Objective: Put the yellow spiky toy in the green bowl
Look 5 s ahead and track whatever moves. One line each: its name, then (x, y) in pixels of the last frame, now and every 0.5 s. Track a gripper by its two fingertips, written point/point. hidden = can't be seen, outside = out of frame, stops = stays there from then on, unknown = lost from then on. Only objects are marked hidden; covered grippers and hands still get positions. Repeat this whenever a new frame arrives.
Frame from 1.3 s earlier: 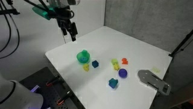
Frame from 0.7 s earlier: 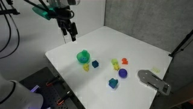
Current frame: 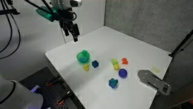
gripper: (75, 42)/(68, 36) (82, 45)/(75, 39) (92, 51)/(86, 45) (103, 56)/(97, 50) (111, 55)/(105, 50) (112, 57)/(106, 51) (115, 60)/(110, 55) (118, 65)/(112, 59) (120, 67)/(115, 62) (120, 65)/(117, 63) (119, 64)/(119, 64)

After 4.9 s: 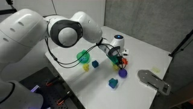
yellow spiky toy: (117, 67) (117, 67) (116, 67) (116, 67) (116, 66) (116, 62) (111, 56) (100, 55) (89, 54) (84, 57) (84, 57)
gripper: (119, 65)/(119, 64) (120, 65)/(118, 63) (119, 68)/(115, 63) (118, 67)/(116, 65) (117, 65)/(117, 64) (119, 60)/(118, 59) (113, 53)/(112, 53) (101, 53)/(100, 53) (90, 52)/(89, 52) (87, 52)/(84, 50) (93, 51)/(87, 46)

